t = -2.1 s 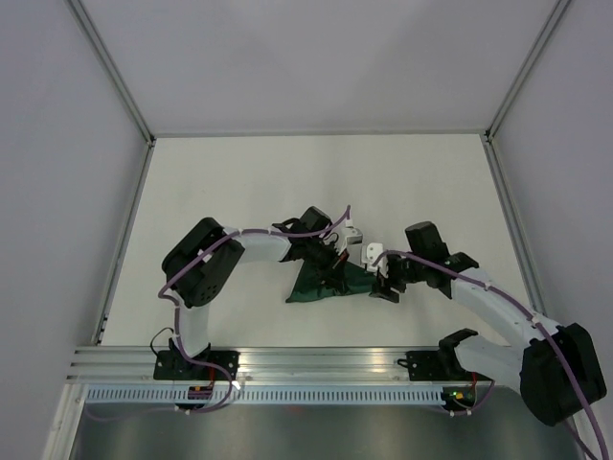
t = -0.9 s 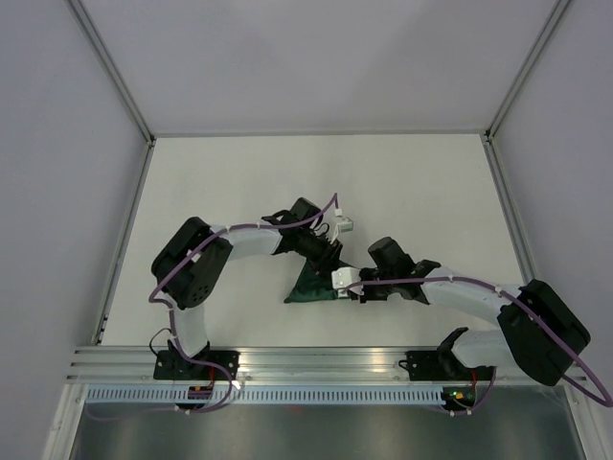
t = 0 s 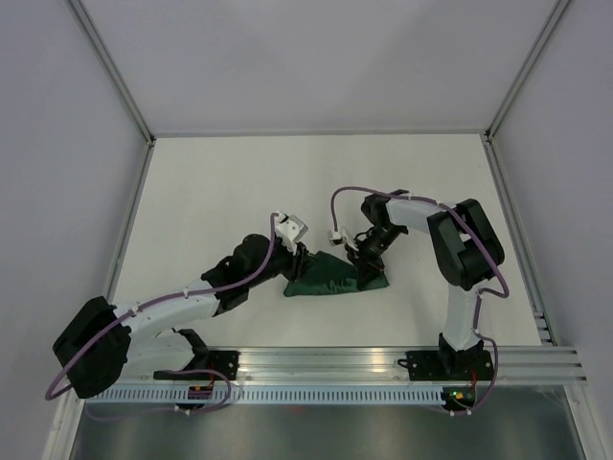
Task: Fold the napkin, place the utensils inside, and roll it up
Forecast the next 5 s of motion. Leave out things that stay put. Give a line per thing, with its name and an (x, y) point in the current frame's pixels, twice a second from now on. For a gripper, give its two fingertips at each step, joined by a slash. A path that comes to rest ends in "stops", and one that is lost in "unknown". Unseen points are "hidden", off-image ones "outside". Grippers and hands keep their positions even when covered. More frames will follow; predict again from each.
dark green napkin: (332, 276) (334, 277) (336, 278) (339, 279) (345, 279) (346, 280) (347, 279) (347, 278) (346, 278) (344, 274) (346, 270)
robot's left gripper: (310, 252)/(317, 258) (333, 279)/(341, 295) (344, 278)/(351, 299) (337, 278)/(342, 294) (346, 288)/(346, 289) (347, 287)/(348, 289) (350, 285)/(351, 286) (351, 285)/(352, 285) (346, 274)/(351, 280) (319, 233)/(328, 239) (306, 250)/(317, 259)
robot's right gripper: (358, 288)/(357, 284) (359, 292)/(359, 290) (361, 293)/(360, 291) (362, 294)/(361, 291) (365, 291)/(363, 286) (371, 260)/(373, 246) (369, 290)/(370, 266) (360, 294)/(360, 273) (360, 283)/(360, 278) (358, 281)/(358, 275) (358, 275)/(358, 271)

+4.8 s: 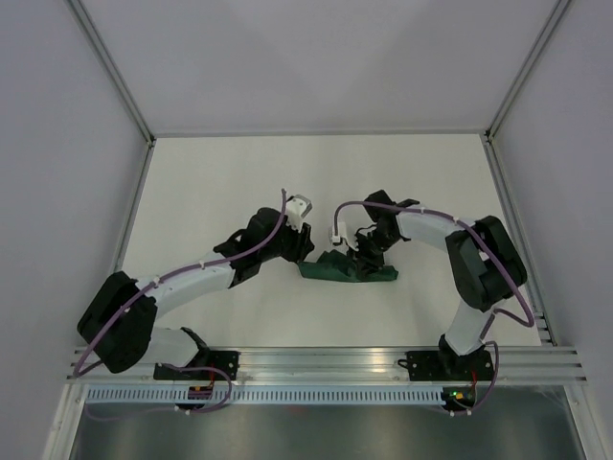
robot's left gripper: (304, 240)/(314, 246) (330, 263)/(339, 277) (345, 268)/(351, 287) (348, 271)/(352, 290) (351, 278)/(351, 280) (351, 274)/(351, 276) (347, 269)/(348, 271) (350, 269)/(350, 270) (350, 270)/(351, 271) (350, 270)/(351, 272) (348, 262)/(353, 269)
robot's right gripper: (358, 276)/(358, 271) (359, 275)/(358, 273) (361, 280)/(361, 278) (362, 281)/(362, 279) (362, 282)/(362, 279) (366, 263)/(367, 254) (389, 244)/(393, 232) (378, 270)/(383, 248) (365, 277)/(367, 254) (360, 280)/(361, 259) (358, 271)/(359, 264)

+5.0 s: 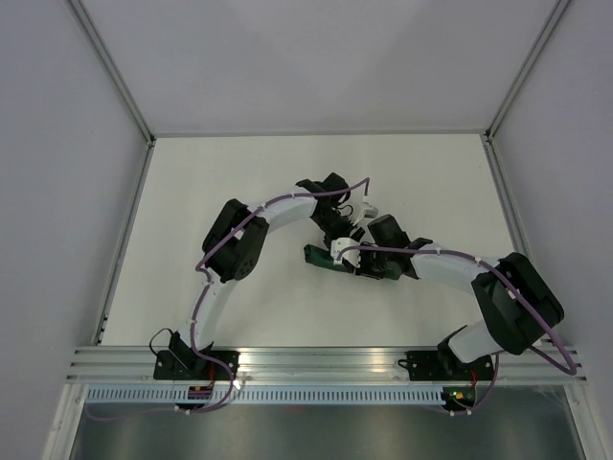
dark green napkin: (351, 264) (349, 259) (344, 240) (337, 229) (331, 224) (330, 219) (328, 218) (327, 220) (327, 221) (330, 223) (331, 223)
robot's left gripper: (348, 262)/(353, 270) (338, 224)/(347, 231) (331, 181)/(344, 188) (310, 215)/(325, 219) (311, 225)/(326, 226) (309, 220)/(324, 219) (311, 212)/(326, 210) (310, 209)/(326, 207) (312, 207)/(327, 204) (316, 204)/(331, 202) (318, 203)/(331, 201)
robot's right gripper: (358, 272)/(359, 264) (354, 269)/(355, 263) (346, 249)/(349, 245) (335, 237)/(339, 235) (324, 231)/(328, 231) (322, 228)/(326, 229) (324, 222)/(329, 223) (318, 226)/(325, 227) (317, 226)/(327, 228) (323, 227)/(335, 228) (333, 227)/(337, 227)

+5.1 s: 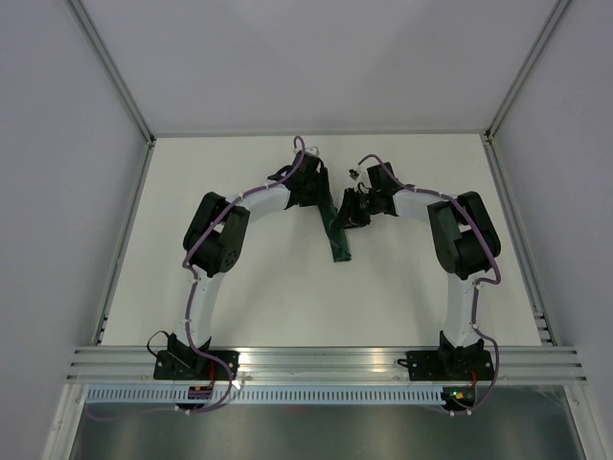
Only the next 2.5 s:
robot's left gripper: (318, 203)/(332, 201) (317, 204)/(331, 202) (318, 203)/(334, 201) (318, 202)/(336, 201) (317, 193)/(336, 192) (296, 175)/(316, 173)
robot's right gripper: (333, 227)/(336, 227) (330, 226)/(339, 228) (330, 227)/(339, 228) (330, 227)/(340, 228) (331, 224)/(344, 224) (349, 208)/(362, 207)

